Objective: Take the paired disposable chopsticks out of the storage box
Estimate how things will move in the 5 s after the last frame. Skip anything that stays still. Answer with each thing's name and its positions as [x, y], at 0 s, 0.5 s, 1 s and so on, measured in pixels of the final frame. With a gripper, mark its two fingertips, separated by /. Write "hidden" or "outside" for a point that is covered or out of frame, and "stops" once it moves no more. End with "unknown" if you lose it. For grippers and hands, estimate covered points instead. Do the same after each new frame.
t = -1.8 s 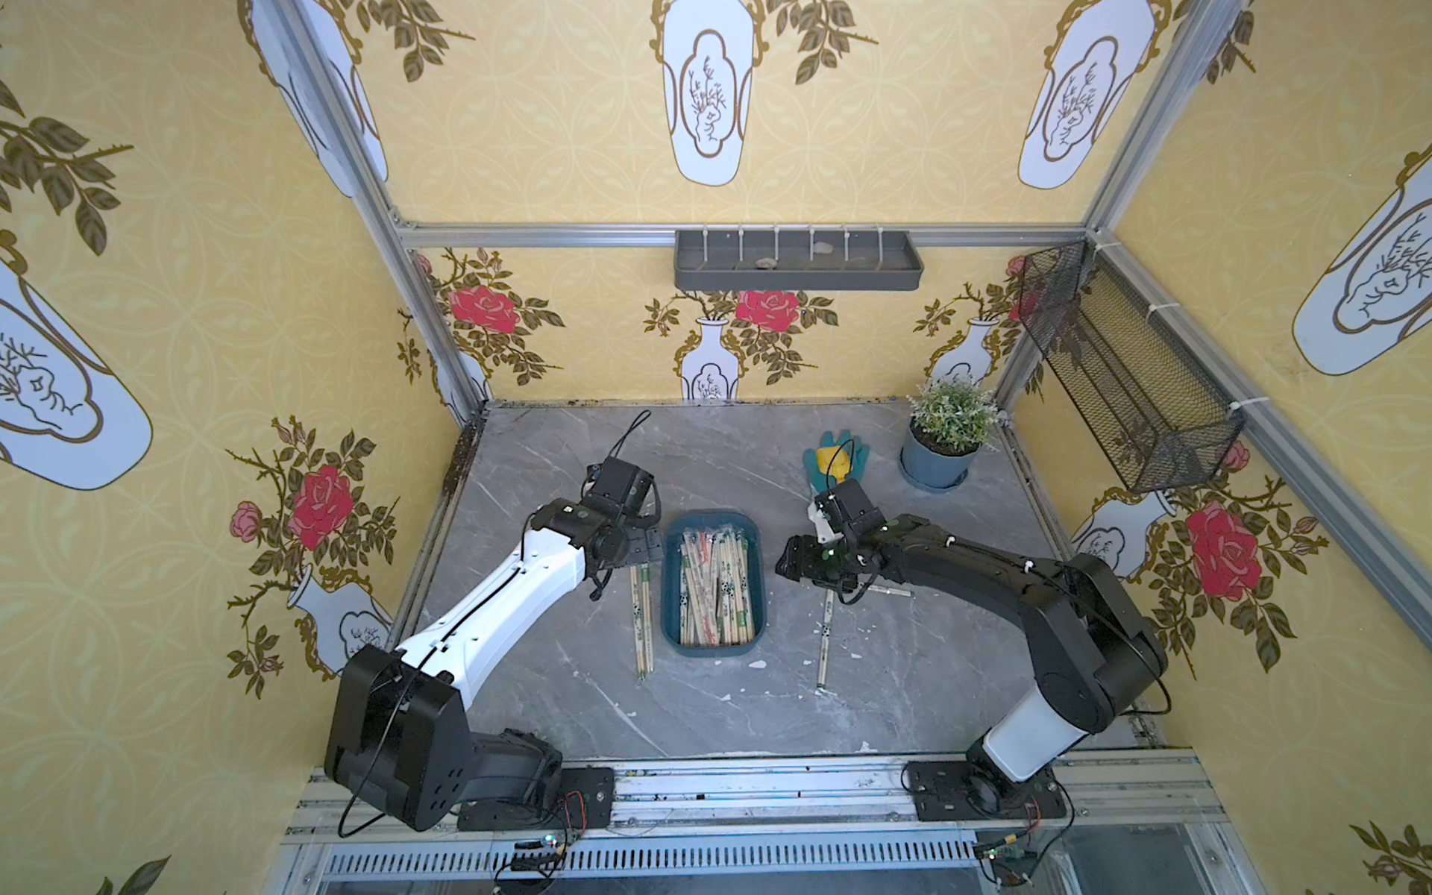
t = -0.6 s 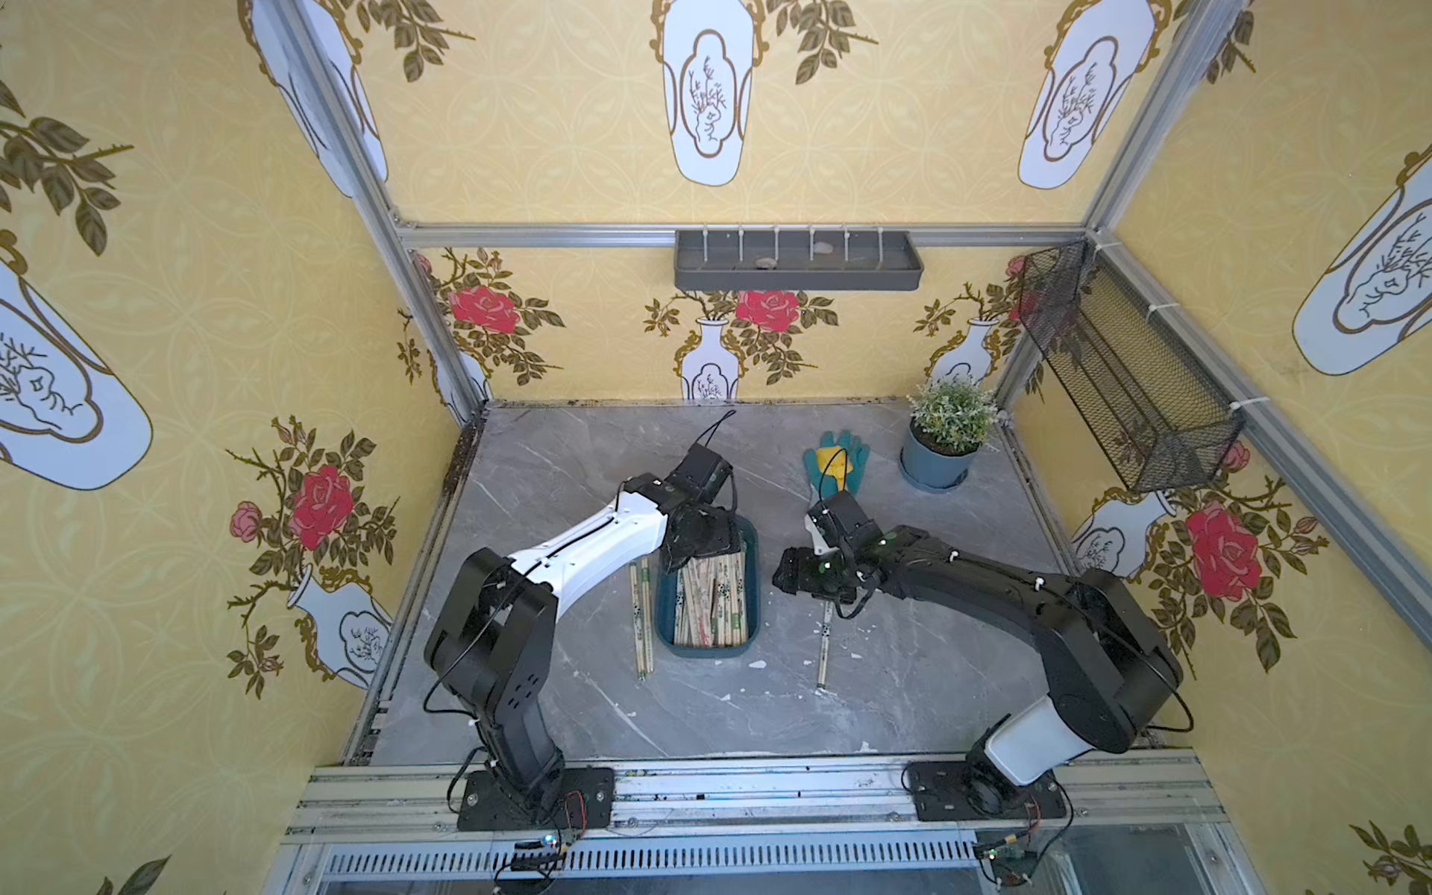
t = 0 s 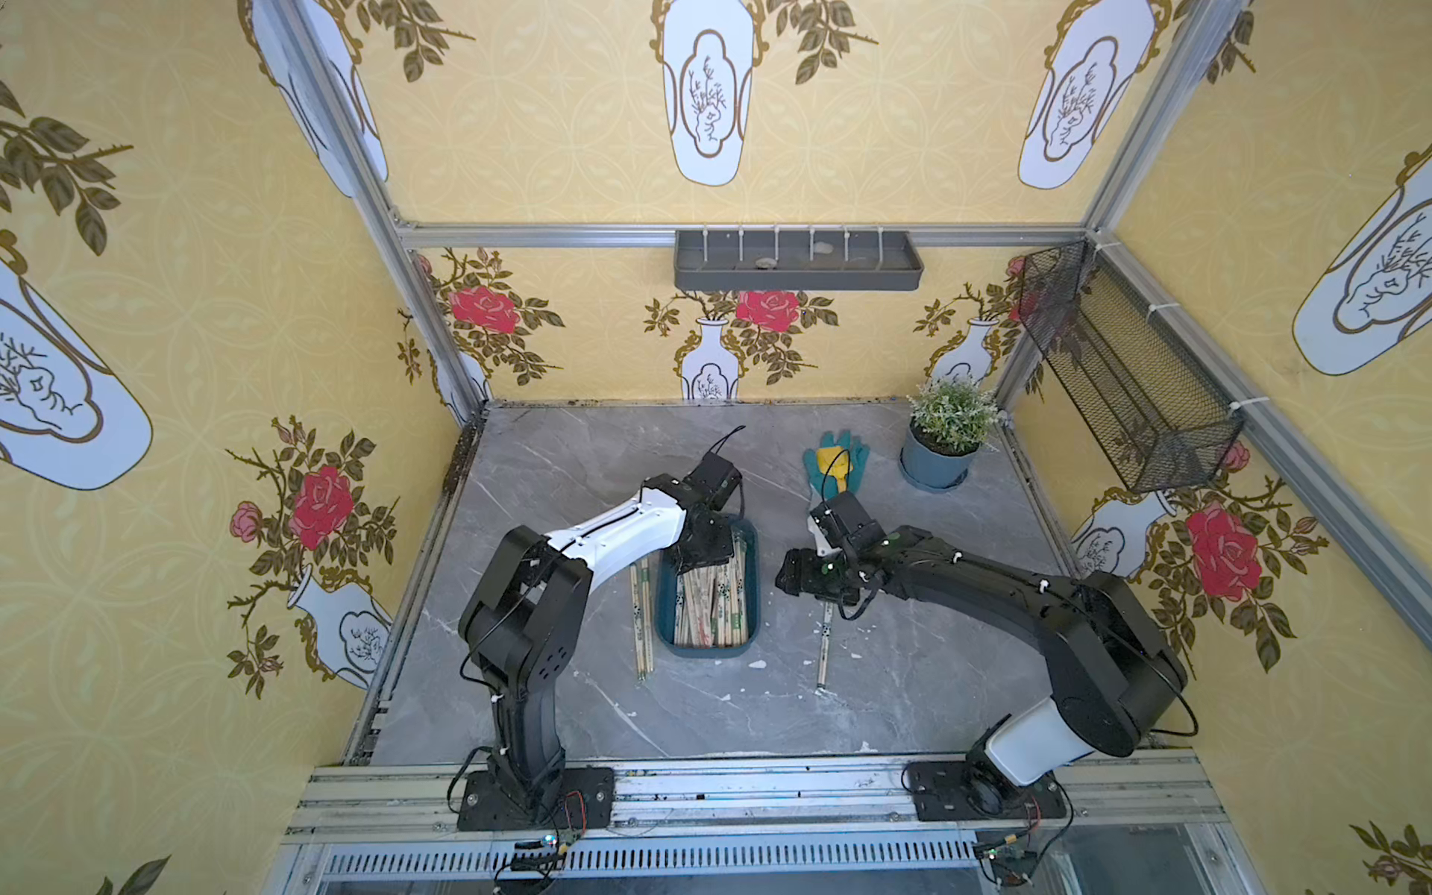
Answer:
wrapped chopstick pair: [705, 588] [705, 588] [705, 588] [700, 580] [658, 600] [633, 624] stops
robot's left gripper: [701, 561]/[720, 558] [700, 569]/[716, 567] [703, 573]/[710, 573] [704, 554]/[708, 553] [648, 555]/[653, 554] [625, 598]/[630, 598] [623, 587]/[639, 584] [636, 551]/[665, 546] [689, 552]/[710, 550] [697, 567]/[713, 565] [695, 578]/[710, 576]

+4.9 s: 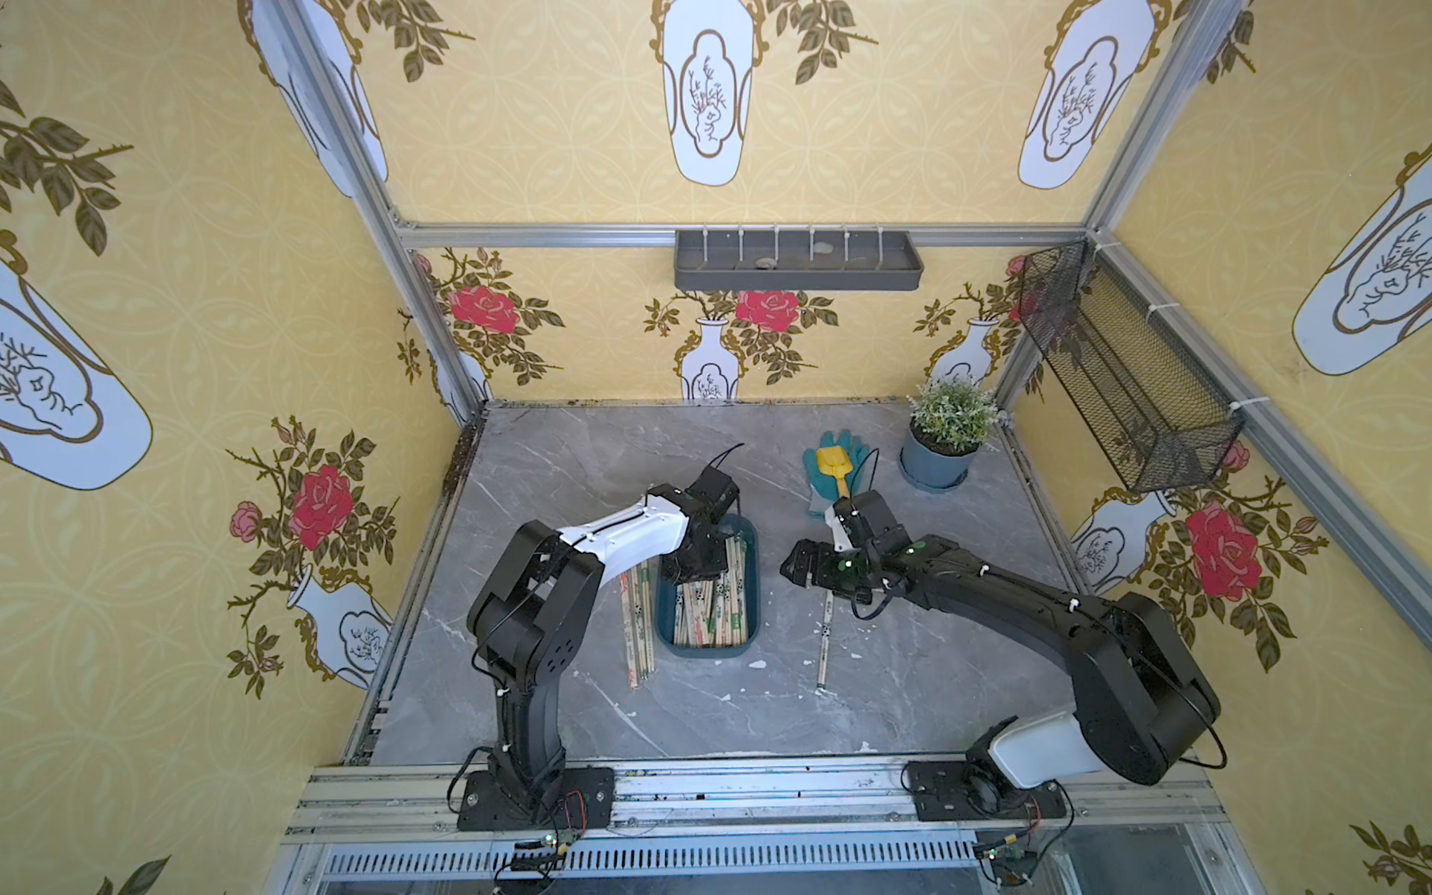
wrapped chopstick pair: [703, 591] [698, 591] [698, 584] [682, 566] [622, 612] stops
robot's left gripper: [695, 577]/[710, 575] [692, 580]/[708, 578] [701, 568]/[704, 567] [685, 540]/[688, 540] [616, 598]/[619, 598] [617, 604]/[629, 602] [595, 568]/[652, 558] [621, 552]/[678, 541] [684, 550]/[715, 548] [689, 562]/[705, 560] [681, 574]/[696, 573]

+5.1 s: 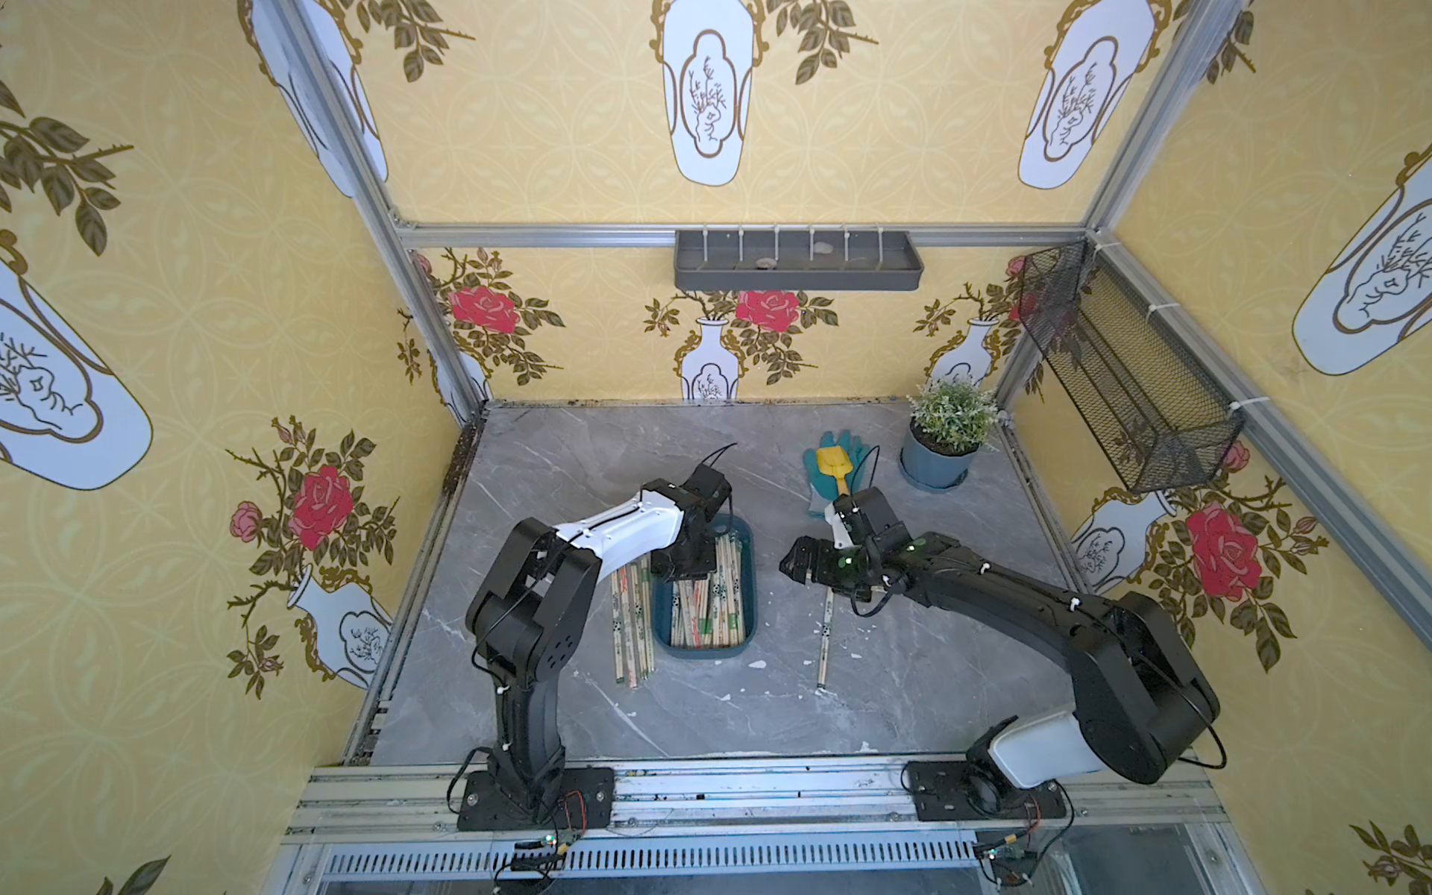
red-printed wrapped chopstick pair: [691, 593] [691, 591] [689, 589] [657, 595] [605, 635] stops
robot's left gripper: [681, 576]/[696, 575] [686, 576]/[695, 575] [690, 570]/[693, 569] [643, 553]/[647, 553] [596, 607]/[599, 606] [596, 600]/[612, 596] [604, 562]/[624, 556] [677, 553]/[696, 551] [686, 567]/[698, 565] [679, 576]/[691, 575] [681, 578]/[687, 577]

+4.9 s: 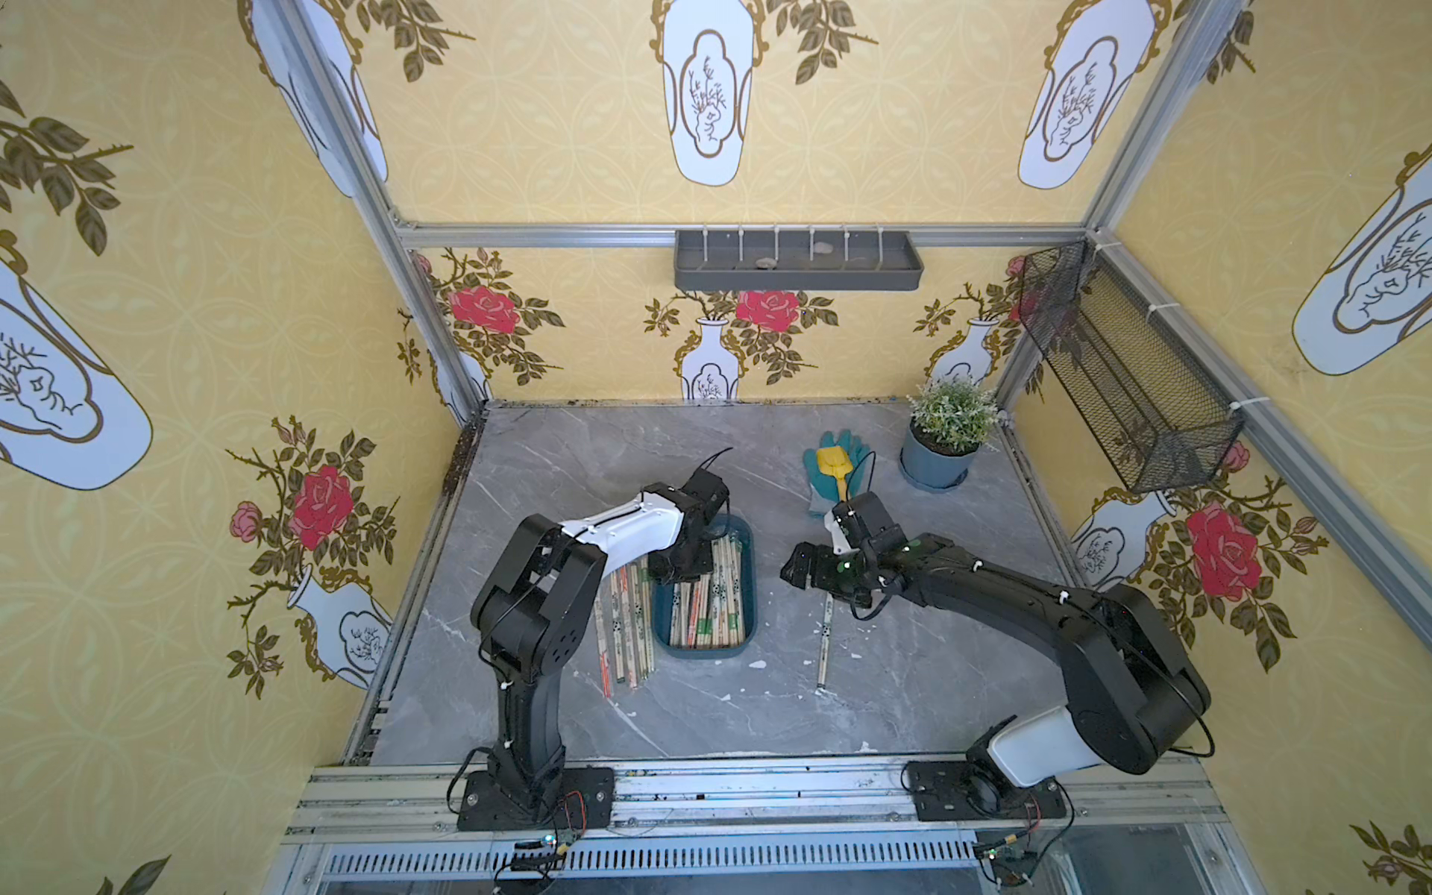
wrapped chopstick pair: [685, 591] [682, 584] [652, 584] [597, 619] [591, 635] stops
robot's left gripper: [680, 578]/[687, 578] [683, 568]/[687, 568] [653, 541]/[656, 541] [584, 602]/[588, 601] [579, 613]/[591, 609] [590, 568]/[615, 560] [675, 545]/[700, 542] [697, 558]/[710, 557] [696, 573]/[706, 572] stops
robot's right gripper: [782, 574]/[827, 589] [782, 574]/[827, 589] [779, 566]/[824, 581] [756, 560]/[801, 572] stops

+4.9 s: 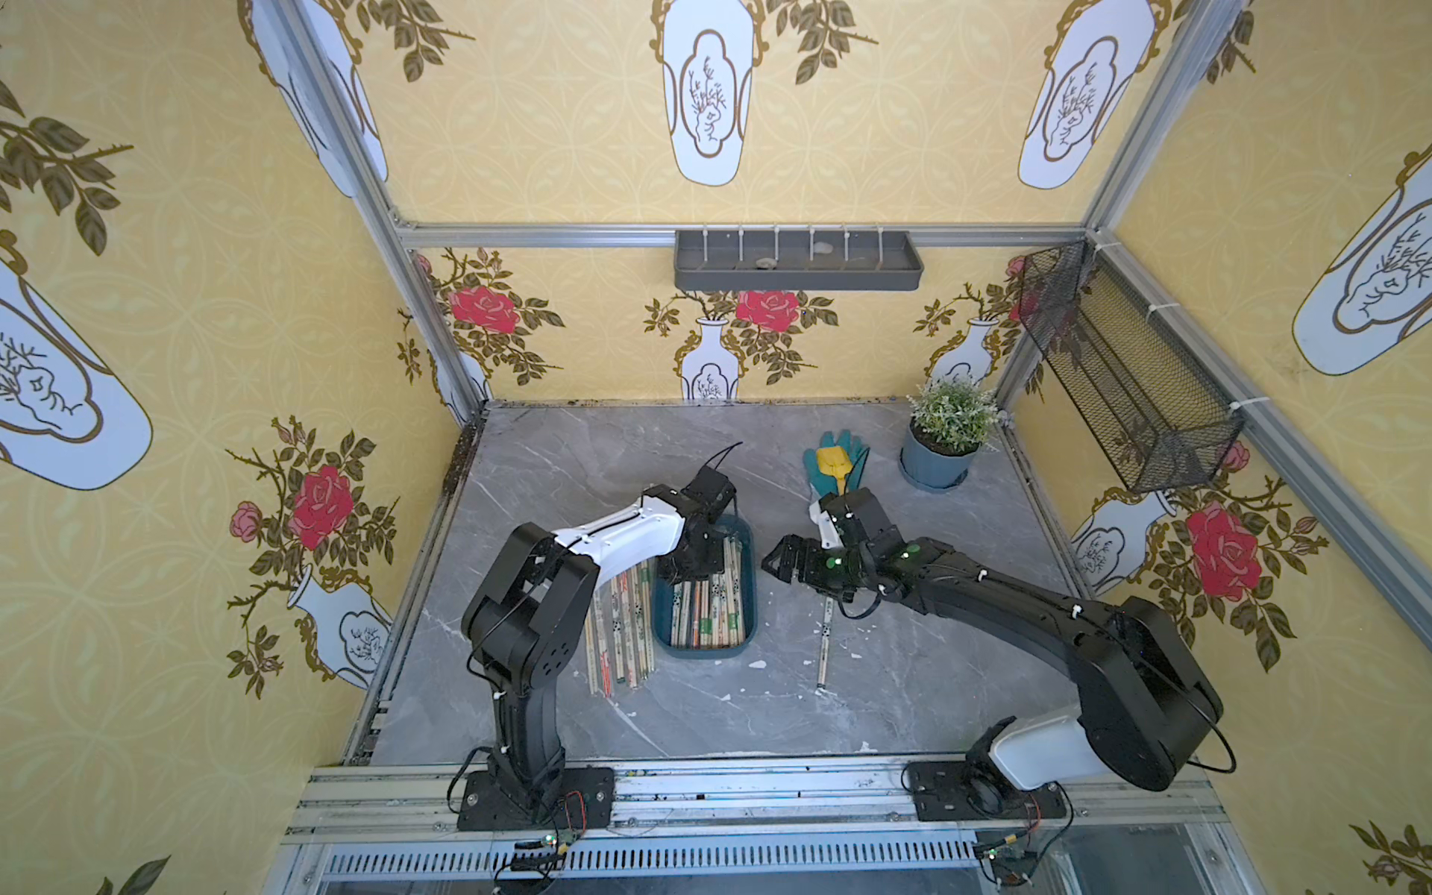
red-printed wrapped chopstick pair: [694, 591] [689, 577] [602, 615] [579, 637] [578, 646] stops
robot's left gripper: [697, 574]/[702, 574] [693, 547]/[697, 546] [604, 579]/[608, 578] [570, 608]/[574, 607] [569, 610]/[590, 603] [615, 557]/[644, 549] [677, 552]/[705, 548] [697, 562]/[713, 560] [700, 573]/[713, 571] stops

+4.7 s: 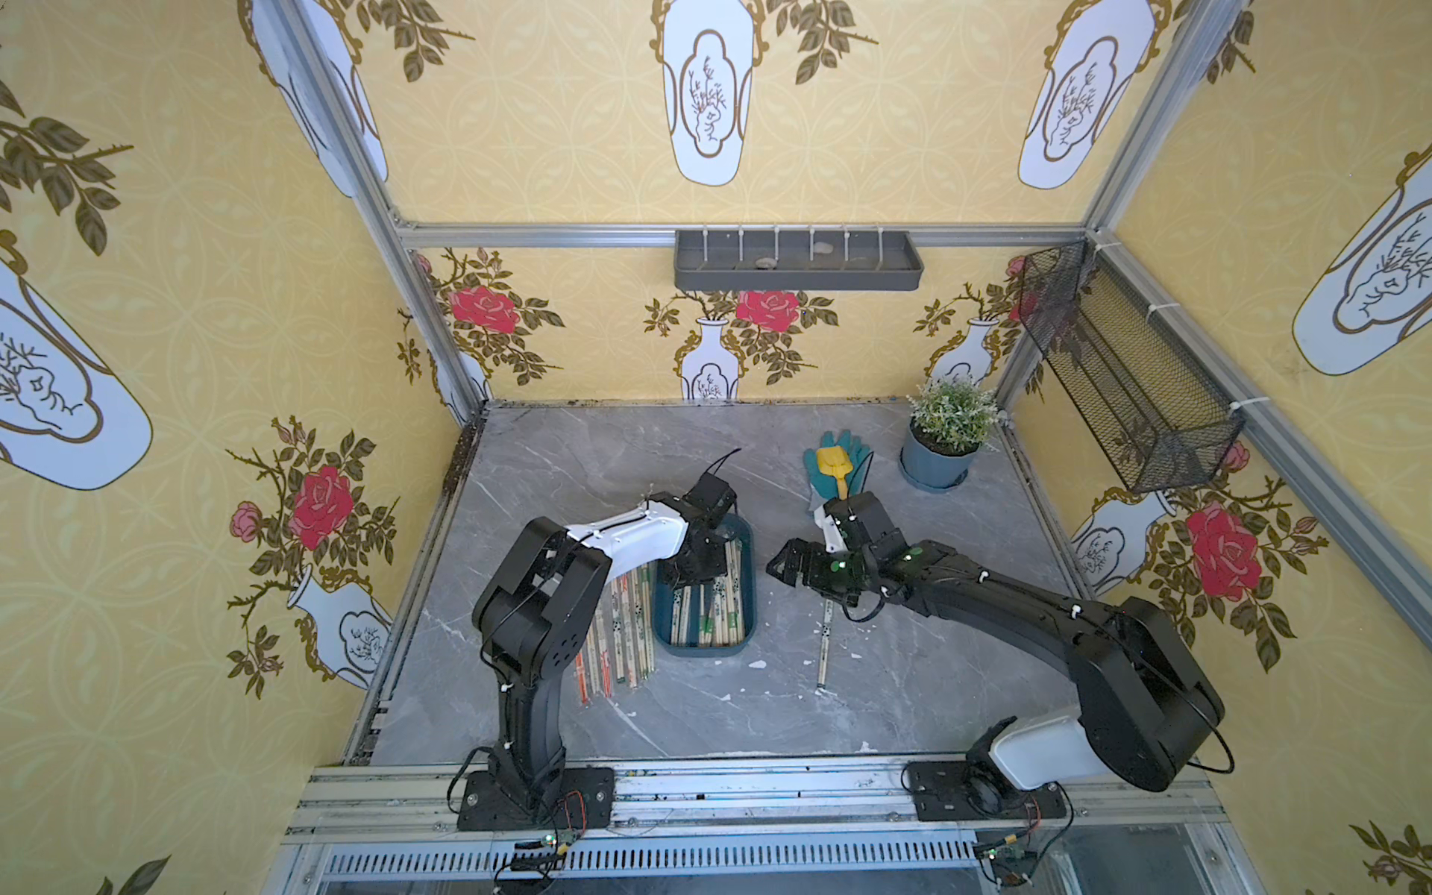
teal storage box: [705, 584] [705, 584] [705, 584] [705, 584] [705, 584] [705, 584] [705, 584] [716, 584] [761, 588] stops
green-printed wrapped chopstick pair: [705, 591] [705, 580] [650, 597] [595, 614] [573, 626] [567, 634] [566, 635] [566, 635] [566, 635] hidden hidden
robot's left gripper: [701, 580]/[707, 579] [704, 555]/[707, 555] [651, 544]/[655, 543] [583, 591]/[588, 590] [562, 605]/[566, 604] [549, 610]/[572, 604] [601, 569]/[634, 560] [663, 562]/[694, 552] [720, 561]/[750, 552] [713, 540]/[747, 536] [762, 564]/[782, 564]
robot's right gripper: [769, 568]/[811, 584] [769, 567]/[811, 583] [767, 565]/[809, 581] [768, 564]/[810, 580] [779, 563]/[819, 580] [782, 559]/[822, 577] [781, 558]/[821, 576] [787, 555]/[828, 574] [796, 546]/[837, 567] [807, 552]/[848, 575] [813, 568]/[854, 592]

